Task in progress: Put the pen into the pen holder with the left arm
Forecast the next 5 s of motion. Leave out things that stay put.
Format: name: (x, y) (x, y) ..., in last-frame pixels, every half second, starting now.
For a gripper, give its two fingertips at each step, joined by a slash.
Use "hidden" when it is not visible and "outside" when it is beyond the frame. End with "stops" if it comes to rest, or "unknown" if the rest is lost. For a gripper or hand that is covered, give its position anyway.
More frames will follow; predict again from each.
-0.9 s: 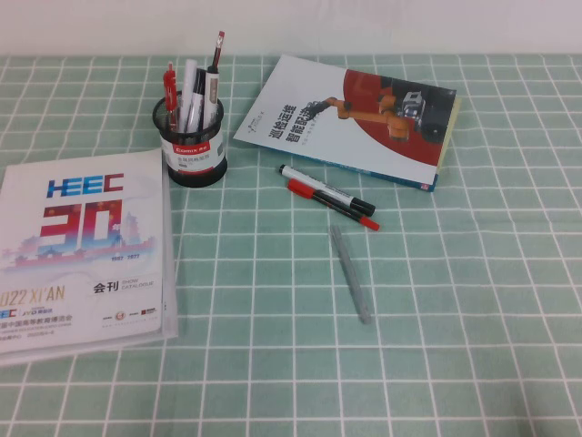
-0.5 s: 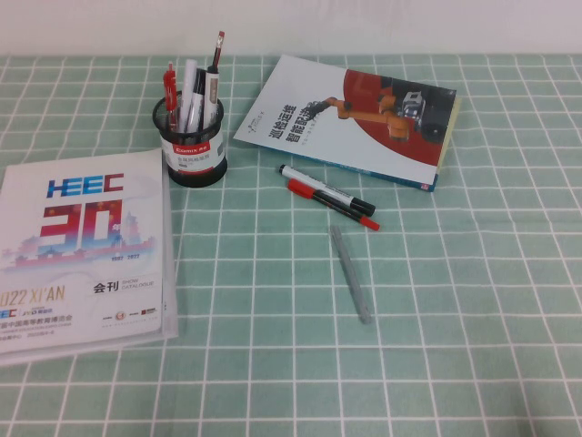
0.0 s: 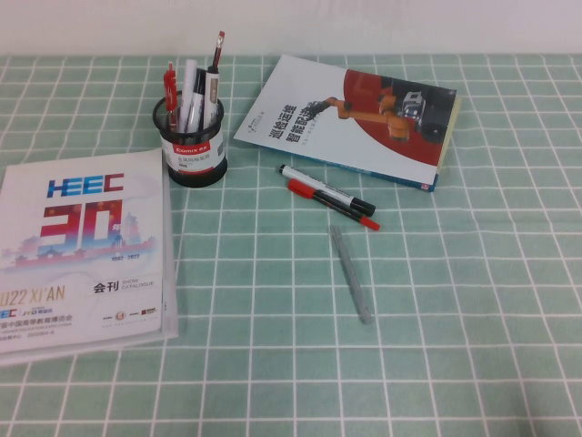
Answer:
gray pen: (351, 274) (351, 274) (351, 274) (351, 274) (351, 274) (351, 274) (351, 274) (351, 274) (346, 275) (336, 272) (340, 240)
robot's left gripper: outside outside (34, 285)/(34, 285) (201, 220)/(201, 220) (346, 251)/(346, 251) (344, 254)/(371, 258) (333, 262)/(369, 260) (328, 279)/(362, 280) (326, 278)/(354, 281) (333, 278)/(341, 280) (338, 263)/(342, 265)

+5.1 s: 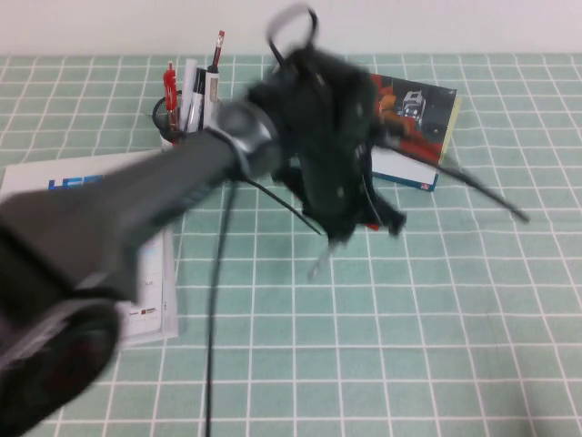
gray pen: (341, 234) hidden (183, 43) (166, 52) (173, 68) (180, 87) (185, 109) stops
robot's left gripper: (340, 236)/(344, 238) (273, 117)/(278, 118) (173, 44)/(178, 44) (170, 60)/(174, 60) (176, 85)/(180, 85) (164, 88)/(182, 89) (149, 59)/(174, 59) (109, 38)/(110, 38) (57, 239)/(57, 239) (24, 247)/(24, 247) outside

